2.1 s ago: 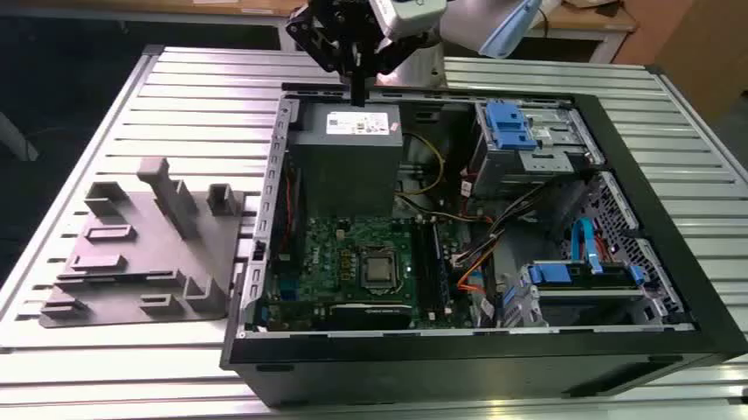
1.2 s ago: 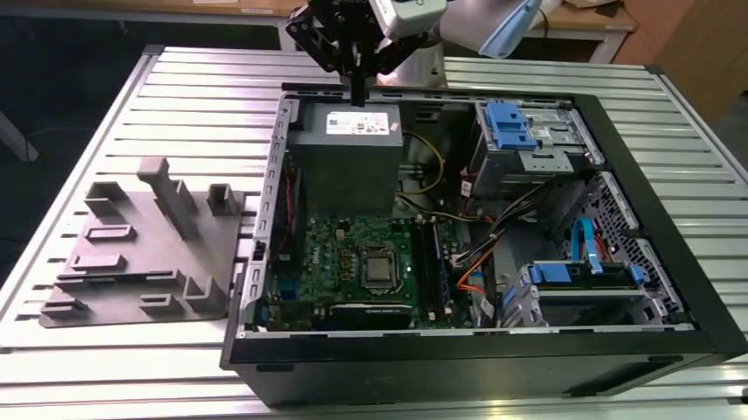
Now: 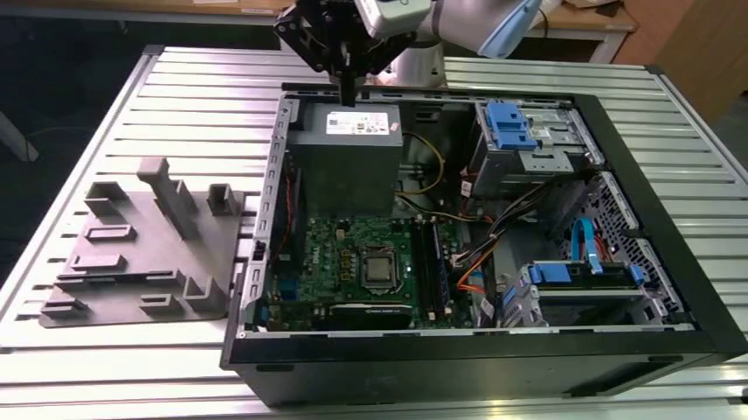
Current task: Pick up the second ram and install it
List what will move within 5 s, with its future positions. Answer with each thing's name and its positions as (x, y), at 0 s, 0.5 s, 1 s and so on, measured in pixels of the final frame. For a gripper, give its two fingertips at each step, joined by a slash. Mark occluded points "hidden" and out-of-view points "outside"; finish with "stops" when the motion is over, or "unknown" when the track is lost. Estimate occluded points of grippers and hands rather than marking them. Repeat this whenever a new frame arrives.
gripper: (349, 111)/(349, 111) (339, 111)/(339, 111) (330, 111)/(330, 111) (322, 112)/(322, 112) (314, 112)/(314, 112) (310, 112)/(310, 112) (303, 113)/(303, 113) (290, 113)/(290, 113) (278, 114)/(278, 114) (265, 115)/(265, 115) (253, 117)/(253, 117)

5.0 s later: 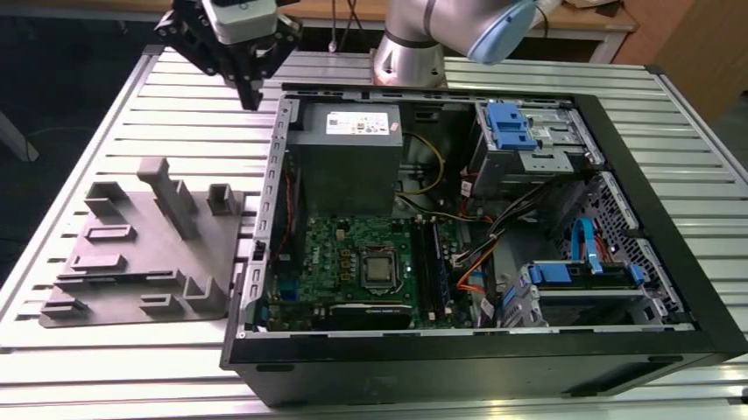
gripper: (253, 117)/(253, 117) (243, 119)/(243, 119) (232, 122)/(232, 122) (224, 124)/(224, 124) (217, 127)/(217, 127) (215, 130)/(215, 130) (213, 134)/(213, 134) (209, 136)/(209, 136) (205, 138)/(205, 138) (201, 140)/(201, 140) (195, 144)/(195, 144)

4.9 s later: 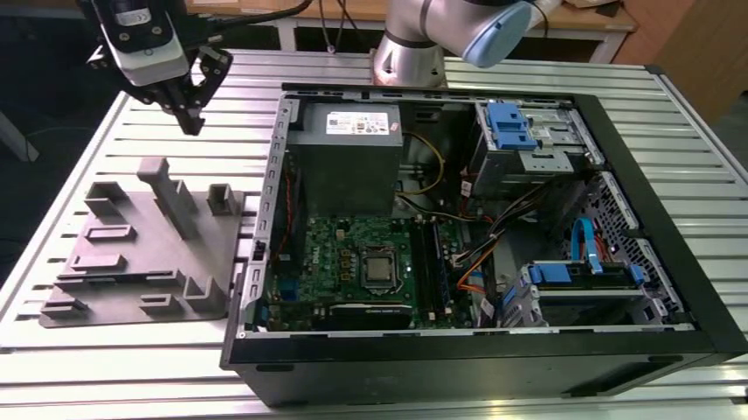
gripper: (196, 143)/(196, 143) (190, 148)/(190, 148) (181, 153)/(181, 153) (172, 158)/(172, 158) (164, 163)/(164, 163) (156, 169)/(156, 169) (148, 176)/(148, 176) (141, 182)/(141, 182) (133, 190)/(133, 190) (122, 196)/(122, 196) (115, 202)/(115, 202)

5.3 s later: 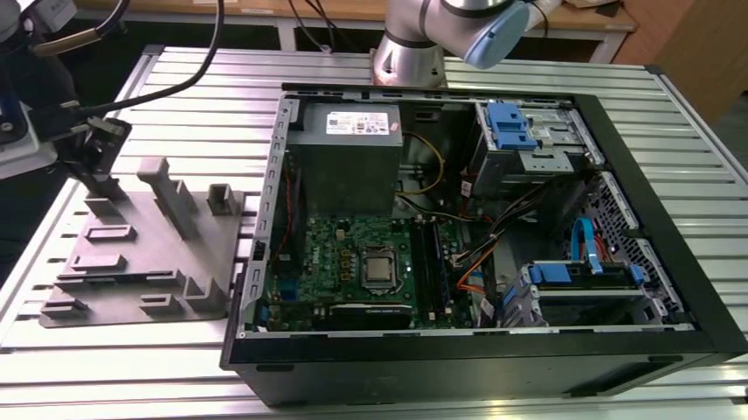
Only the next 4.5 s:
gripper: (111, 206)/(111, 206) (105, 213)/(105, 213) (100, 221)/(100, 221) (97, 234)/(97, 234) stops

